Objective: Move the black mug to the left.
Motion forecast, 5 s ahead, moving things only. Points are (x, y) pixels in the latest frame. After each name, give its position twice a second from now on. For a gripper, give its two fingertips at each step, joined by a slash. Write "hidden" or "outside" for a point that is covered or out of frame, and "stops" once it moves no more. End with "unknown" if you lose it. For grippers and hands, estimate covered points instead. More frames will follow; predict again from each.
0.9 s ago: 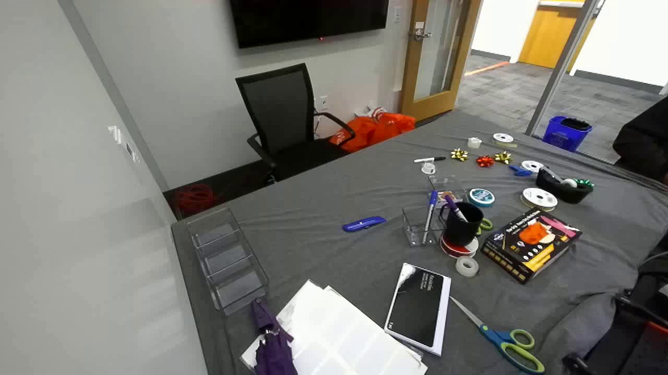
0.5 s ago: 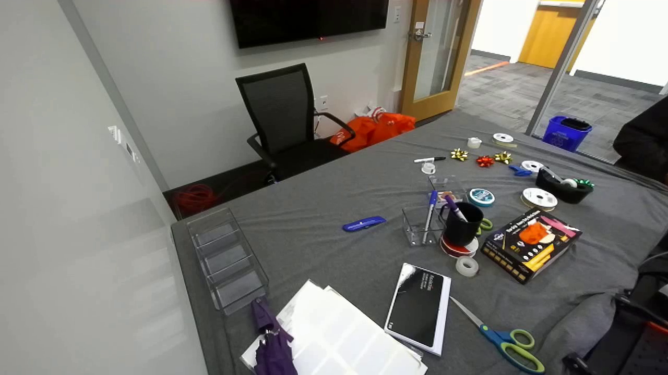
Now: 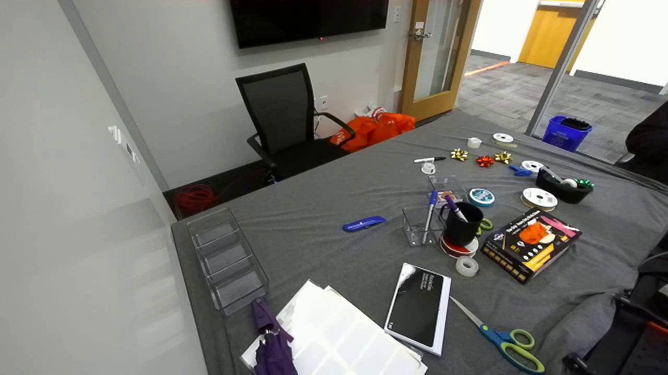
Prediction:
gripper: outside outside (597, 144)/(580, 162) (557, 151)/(535, 159) (533, 148)/(508, 151) (528, 153)/(501, 156) (512, 174)/(483, 179) (512, 194)/(483, 203) (493, 201)/(467, 209) (485, 212)/(469, 217) (476, 216)/(474, 216)

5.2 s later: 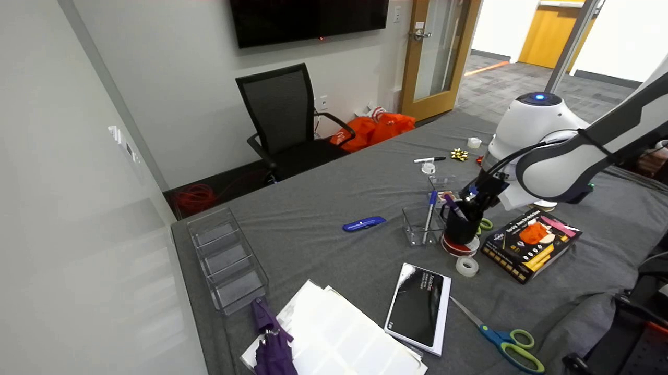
black mug: (461, 222) (460, 223) (467, 217) (467, 226) (467, 235) (467, 245) (447, 267) (425, 278) stops
purple marker: (456, 208) (456, 208) (462, 201) (463, 210) (463, 218) (462, 228) (441, 250) (420, 260) (414, 262) (412, 268) (418, 262)
gripper: (475, 215)/(473, 216) (473, 216)/(471, 216) (480, 209)/(479, 210) (490, 219)/(488, 219) (481, 228)/(479, 229) (483, 234)/(481, 234) (462, 260)/(460, 261) (442, 271)/(439, 271) (439, 265)/(425, 268) (451, 263)/(421, 272) (457, 261)/(425, 273)

